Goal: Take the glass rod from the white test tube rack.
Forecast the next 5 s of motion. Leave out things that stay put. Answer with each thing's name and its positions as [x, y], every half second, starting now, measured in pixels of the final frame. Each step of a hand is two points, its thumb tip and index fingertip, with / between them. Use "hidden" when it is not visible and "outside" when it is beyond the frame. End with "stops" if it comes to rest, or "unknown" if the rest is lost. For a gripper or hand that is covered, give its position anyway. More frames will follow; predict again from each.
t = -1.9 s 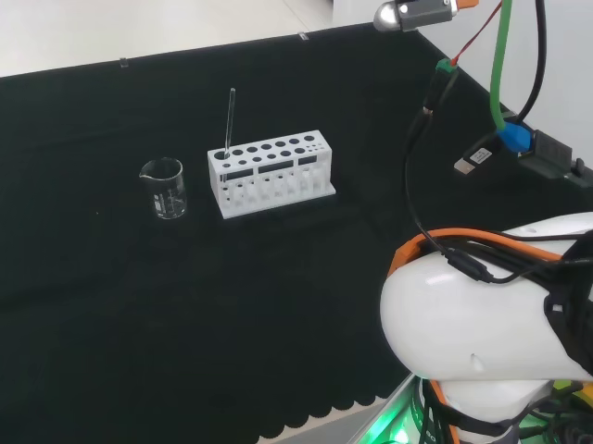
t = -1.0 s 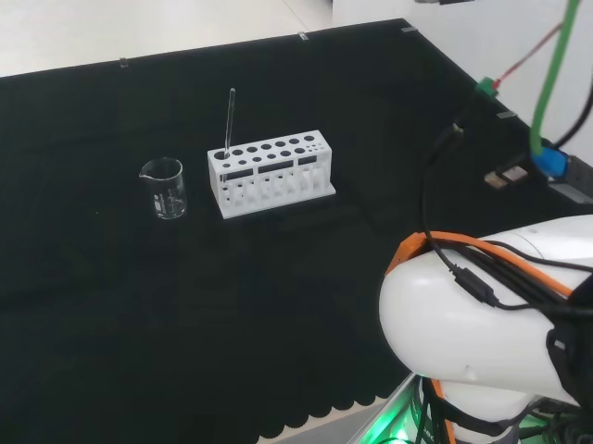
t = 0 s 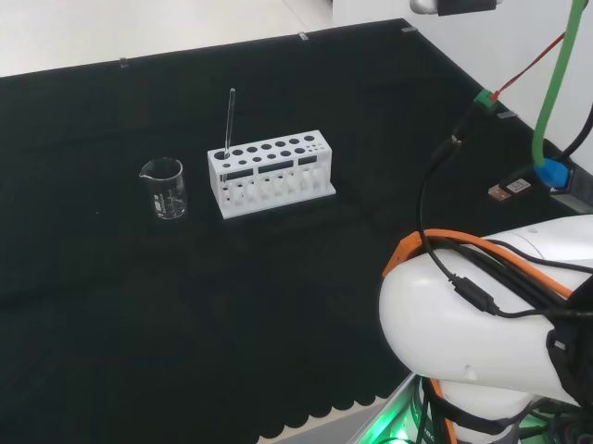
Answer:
five-fingered robot hand: outside outside [297, 4]/[300, 0] [285, 18]/[287, 8] [263, 43]/[266, 22] [243, 64]/[246, 34] [227, 73]/[229, 44] [221, 89]/[221, 60] [223, 83]/[221, 53] [227, 82]/[223, 51] [232, 85]/[229, 56]

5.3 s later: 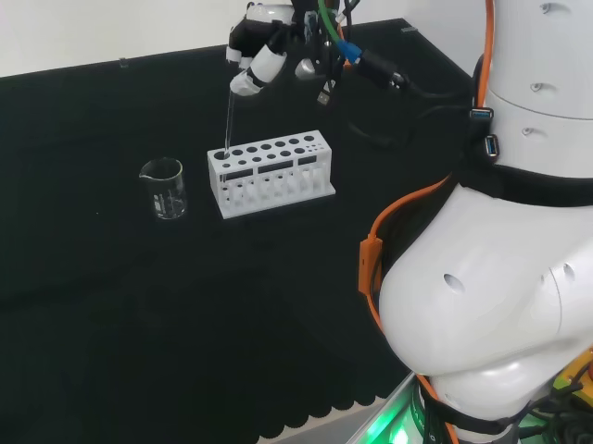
clear glass rod: [228, 141] [228, 141] [227, 141] [225, 142] [226, 142] [225, 140] [223, 131] [220, 121] [218, 114] [214, 105] [208, 94]
five-fingered robot hand: [235, 87]/[233, 59] [232, 104]/[230, 78] [221, 116]/[221, 93] [221, 114]/[222, 98] [223, 114]/[223, 103] [227, 112]/[221, 99] [224, 99]/[217, 86] [220, 87]/[212, 73] [217, 78]/[209, 65] [213, 68]/[205, 53] [209, 55]/[200, 40]

